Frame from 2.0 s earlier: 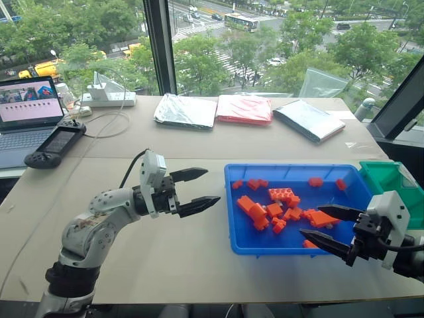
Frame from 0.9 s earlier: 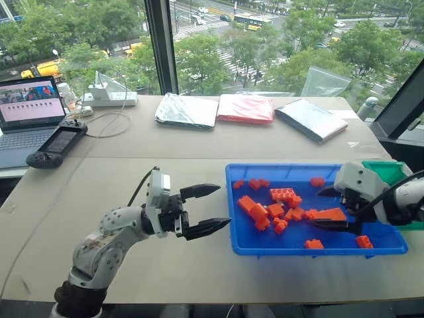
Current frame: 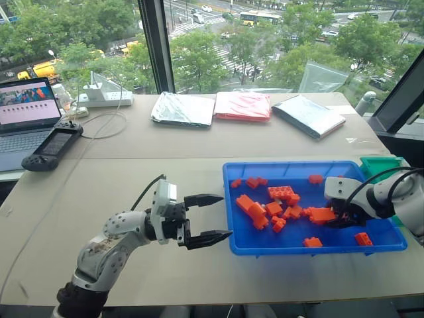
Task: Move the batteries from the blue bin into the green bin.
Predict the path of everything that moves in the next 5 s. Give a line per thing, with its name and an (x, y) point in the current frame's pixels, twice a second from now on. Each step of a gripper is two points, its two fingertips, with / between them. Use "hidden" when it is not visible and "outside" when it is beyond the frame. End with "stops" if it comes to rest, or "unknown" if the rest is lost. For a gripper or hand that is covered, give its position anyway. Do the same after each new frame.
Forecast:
grey battery: hidden (327, 217) (327, 217) (327, 217) (327, 217) (328, 216) (345, 212) (404, 180) (398, 207) hidden hidden
orange cube block: (336, 213) (338, 203) (334, 181) (332, 179) (332, 179) (332, 179) (332, 179) (332, 179) (332, 179) hidden hidden
orange cube block: (320, 215) (311, 209) stops
right gripper: (327, 205)/(325, 224) (333, 195)/(327, 211) (330, 175)/(325, 187) (343, 189)/(327, 211) (334, 201)/(318, 222) (330, 212)/(323, 218) (346, 208)/(341, 213) (402, 173)/(399, 177) (398, 160)/(391, 167) (288, 170)/(268, 188) (281, 170)/(266, 187)

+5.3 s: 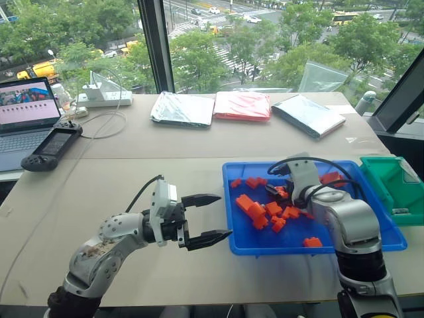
grey battery: hidden hidden hidden (273, 195) (273, 195) (274, 195) (282, 185) (300, 160) hidden hidden hidden
long orange studded brick: (281, 193) (297, 192) (318, 190) (339, 188) hidden hidden hidden (341, 205) stops
narrow orange block: hidden hidden hidden (290, 198) (290, 198) (291, 199) hidden (297, 197) stops
right gripper: (277, 170)/(266, 186) (293, 174)/(282, 191) (314, 174)/(303, 191) (335, 174)/(323, 191) (315, 178)/(302, 192) (289, 185)/(275, 194) (281, 180)/(273, 182) (299, 154)/(292, 157) (311, 142)/(300, 148) (318, 140)/(299, 149) (326, 138)/(298, 151)

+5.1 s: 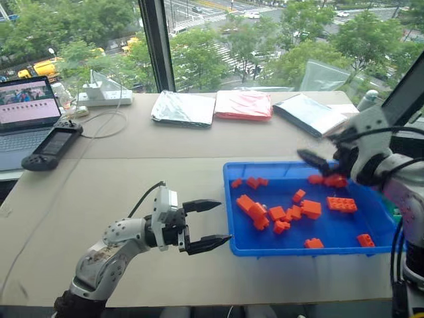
orange cube block: (257, 211) (257, 211) (257, 211) (260, 203) (304, 189) (320, 182) hidden (310, 184) stops
small orange block: (261, 223) (261, 223) (261, 223) (261, 223) (259, 222) (260, 222) (261, 223) (261, 223) (262, 225) (282, 208) (315, 183)
right gripper: (327, 137)/(297, 152) (277, 189)/(260, 211) (265, 198)/(248, 218) (267, 195)/(253, 210) (308, 182)/(297, 193) (319, 168)/(301, 184) (275, 191)/(263, 217) (264, 211)/(254, 238) (264, 214)/(257, 234) (285, 200)/(276, 215) (313, 180)/(298, 191)

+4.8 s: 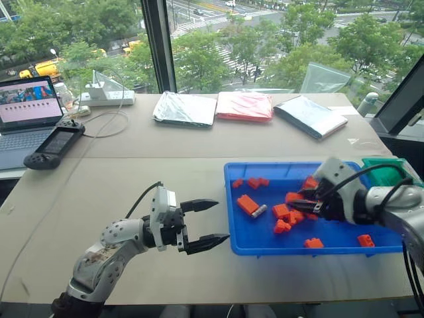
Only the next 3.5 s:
grey battery: (259, 211) (259, 211) (258, 212) (257, 212) (276, 197) (358, 170) (399, 184) hidden
small orange block: (293, 198) (319, 187) (324, 195) (328, 199) stops
left gripper: (219, 203)/(230, 235) (220, 203)/(230, 235) (220, 202)/(231, 235) (220, 200)/(232, 233) (221, 198)/(233, 229) (223, 196)/(235, 228) stops
right gripper: (298, 192)/(288, 203) (298, 187)/(283, 200) (274, 198)/(259, 214) (258, 206)/(246, 221) (279, 192)/(267, 201) (361, 162)/(351, 170) (408, 154)/(400, 168) (386, 141)/(364, 150)

